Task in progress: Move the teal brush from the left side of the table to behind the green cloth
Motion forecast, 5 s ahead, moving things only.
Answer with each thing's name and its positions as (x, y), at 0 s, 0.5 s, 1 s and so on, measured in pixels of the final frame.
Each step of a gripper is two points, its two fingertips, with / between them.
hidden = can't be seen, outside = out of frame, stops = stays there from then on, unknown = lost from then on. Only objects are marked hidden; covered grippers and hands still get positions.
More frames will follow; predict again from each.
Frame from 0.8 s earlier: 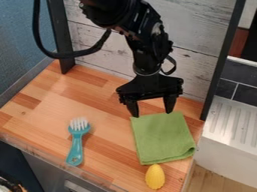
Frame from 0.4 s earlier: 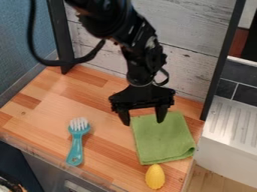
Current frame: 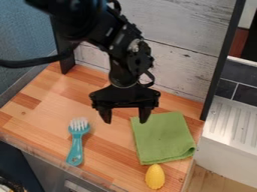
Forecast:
teal brush: (78, 141) (78, 141) (78, 141) (77, 141) (75, 141) (84, 130) (102, 111) (120, 95) (138, 94) (141, 96) (144, 99)
black robot gripper: (108, 123)/(143, 123) (73, 136)/(109, 137) (62, 146)/(95, 145) (64, 150)/(87, 148) (69, 150)/(83, 147) (79, 138)/(92, 134) (98, 119)/(109, 112) (118, 103)/(127, 94) (137, 101)/(146, 92) (138, 102)/(150, 90) (138, 103)/(154, 88)

